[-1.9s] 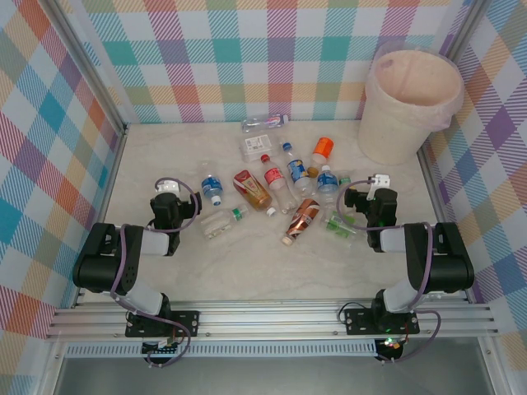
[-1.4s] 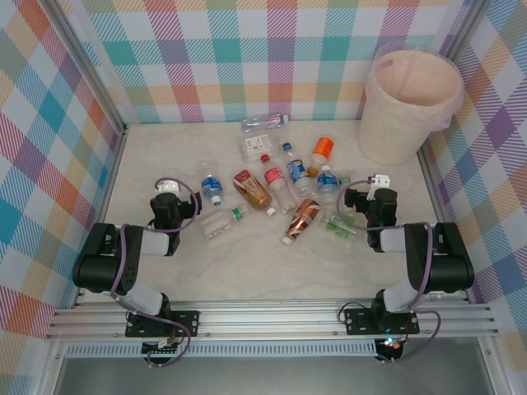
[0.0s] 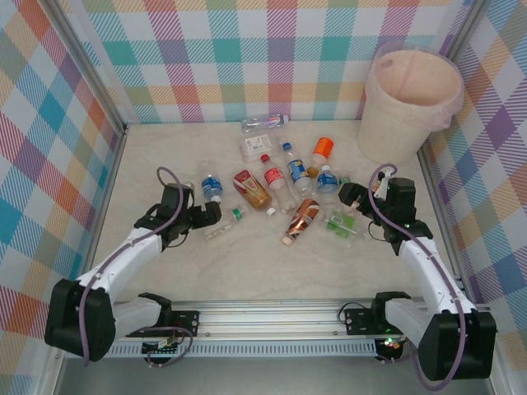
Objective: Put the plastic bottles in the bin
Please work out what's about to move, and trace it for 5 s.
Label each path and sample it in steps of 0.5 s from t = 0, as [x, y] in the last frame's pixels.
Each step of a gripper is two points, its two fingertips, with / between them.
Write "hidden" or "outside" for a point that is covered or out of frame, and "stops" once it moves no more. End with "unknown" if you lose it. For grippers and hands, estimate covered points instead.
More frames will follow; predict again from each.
clear bottle with green neck band: [223, 221] [234, 218] [234, 219] [236, 219] [239, 218] [240, 217] [256, 204] [282, 188] [290, 187] [298, 187] [314, 171]
robot's left gripper: [188, 217]/[215, 211] [211, 229]/[239, 231] [205, 232]/[234, 236] [214, 230]/[236, 236] [218, 233]/[245, 243] [227, 230]/[244, 238] [235, 220]/[250, 225] [280, 200]/[292, 206] [288, 203]/[299, 209] [288, 203]/[299, 209] [273, 193]/[295, 203]
robot's right gripper: [343, 189]/[365, 200] [343, 187]/[365, 198] [342, 187]/[365, 198] [343, 187]/[365, 198] [342, 186]/[365, 197] [342, 186]/[364, 197] [326, 186]/[345, 195] [295, 171]/[309, 182] [300, 170]/[310, 177] [304, 167]/[310, 171] [321, 151]/[329, 155]

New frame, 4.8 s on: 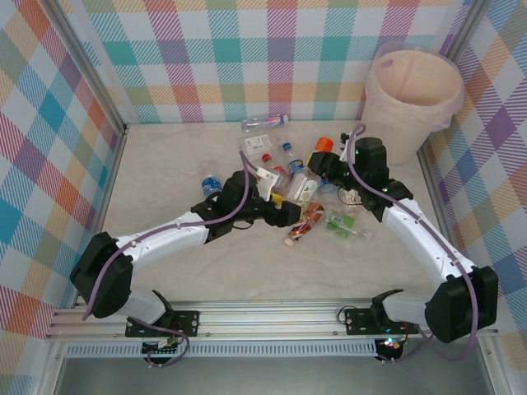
clear bottle with green neck band: [303, 187] [330, 148] hidden hidden hidden hidden hidden hidden hidden hidden hidden
white bin with liner: [409, 103] [409, 103] [409, 103] [409, 103] [406, 104] [398, 108] [390, 111] stops
robot's left gripper: [285, 201]/[302, 210] [234, 184]/[263, 186] [203, 199]/[233, 192] [198, 203]/[227, 193] [197, 204]/[226, 195] [196, 205]/[225, 196] [195, 205]/[224, 195] [193, 208]/[219, 194] [194, 204]/[219, 188] [206, 202]/[232, 189] [213, 200]/[239, 189]
robot's right gripper: [309, 159]/[317, 163] [338, 116]/[348, 119] [393, 25]/[408, 27] [396, 44]/[408, 46] [383, 68]/[395, 69] [375, 74]/[386, 75] [358, 71]/[376, 75] [354, 70]/[381, 76] [360, 109]/[388, 118] [366, 167]/[393, 181] [369, 190]/[391, 202]

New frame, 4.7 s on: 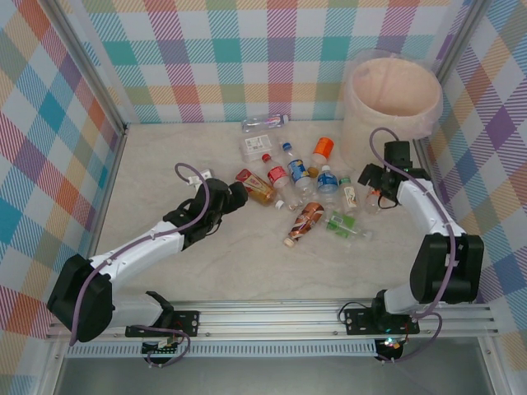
clear bottle with orange cap: [376, 195] hidden hidden hidden [343, 146] [357, 88] [385, 73] [388, 84] hidden hidden hidden
robot's left gripper: [212, 200]/[238, 188] [213, 201]/[240, 190] [214, 202]/[240, 191] [208, 206]/[233, 192] [203, 205]/[226, 190] [207, 208]/[230, 193] [203, 211]/[226, 196] [194, 216]/[217, 199] [193, 218]/[216, 200] [192, 220]/[215, 203] [199, 202]/[223, 188]
robot's right gripper: [368, 179]/[393, 192] [366, 192]/[387, 203] [368, 199]/[384, 206] [370, 192]/[383, 199] [334, 171]/[345, 175] [348, 97]/[361, 100] [375, 86]/[388, 91] [374, 97]/[390, 103] [371, 95]/[391, 104] [373, 78]/[397, 87] [364, 81]/[389, 90]

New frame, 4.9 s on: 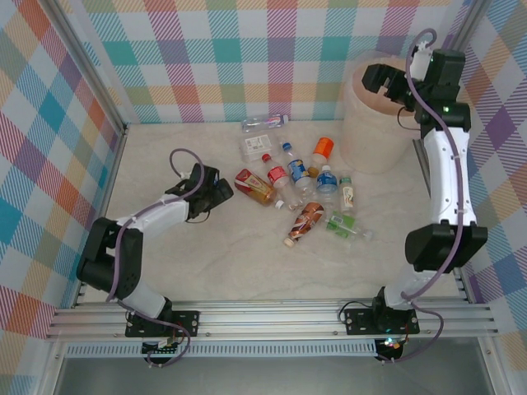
blue-label bottle with white cap: hidden hidden [212, 183] [222, 181] [240, 178] [255, 179] [269, 182] [276, 183] [286, 183] [324, 156] hidden
robot's left gripper: [199, 205]/[223, 191] [202, 190]/[226, 180] [205, 192]/[223, 187] [203, 194]/[219, 190] [235, 187]/[251, 187] [268, 186]/[277, 189] [276, 190]/[283, 194] [274, 186]/[284, 190] [259, 179]/[277, 183] [214, 188]/[240, 179] [203, 198]/[228, 185]
robot's right gripper: [368, 73]/[394, 82] [349, 119]/[370, 124] [349, 134]/[372, 138] [336, 152]/[355, 161] [298, 159]/[315, 168] [276, 163]/[288, 169] [268, 157]/[275, 163] [269, 158]/[276, 162] [279, 158]/[289, 163] [321, 137]/[336, 143] [379, 66]/[399, 72]

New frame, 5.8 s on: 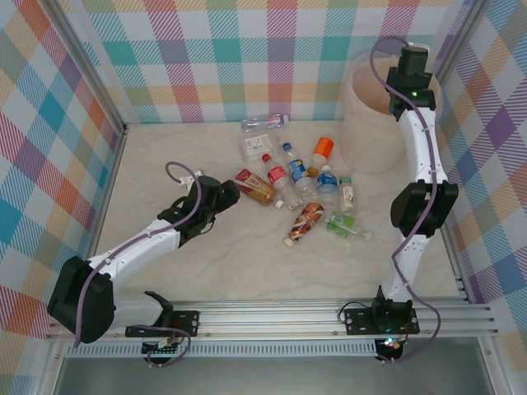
green-label bottle: [345, 225] [345, 225] [345, 225] [345, 225] [344, 226] [341, 228] [338, 231] [332, 250] [326, 253] [329, 251] [332, 236]
robot's left gripper: [205, 202]/[230, 188] [205, 204]/[230, 191] [206, 206]/[230, 191] [207, 208]/[231, 193] [210, 209]/[233, 194] [214, 210]/[236, 195] [214, 210]/[237, 195] stops
robot's right gripper: [401, 75]/[421, 78] [404, 78]/[430, 82] [397, 76]/[428, 84] [389, 80]/[421, 92] [370, 135]/[395, 149] [342, 196]/[364, 211] [325, 216]/[350, 227] [316, 239]/[344, 247] [309, 245]/[337, 243] [317, 243]/[336, 242] [328, 239]/[342, 240]

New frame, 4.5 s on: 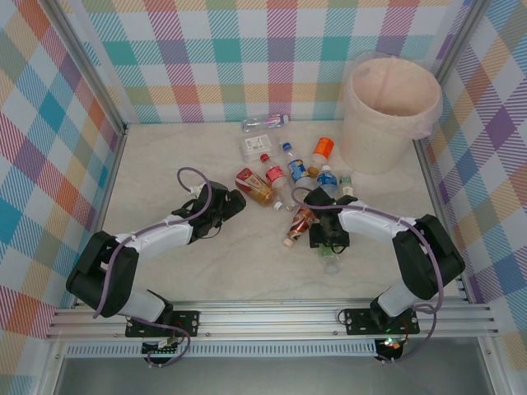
green-label bottle: [329, 251] [332, 236] [329, 200] [348, 130] [388, 68] hidden hidden hidden hidden hidden hidden
robot's left gripper: [214, 214]/[237, 199] [215, 214]/[237, 199] [214, 211]/[237, 196] [211, 206]/[233, 190] [207, 210]/[228, 193] [203, 211]/[224, 193] [203, 213]/[225, 196] [203, 214]/[225, 198] [207, 213]/[228, 197] [215, 212]/[236, 196] [232, 209]/[254, 195]
robot's right gripper: [317, 243]/[336, 242] [328, 239]/[343, 240] [321, 191]/[336, 192] [335, 129]/[350, 130] [381, 66]/[398, 69] [413, 65]/[429, 68] [419, 80]/[437, 82] [417, 78]/[444, 82] [413, 82]/[444, 90] [386, 94]/[416, 107] [356, 124]/[378, 135]

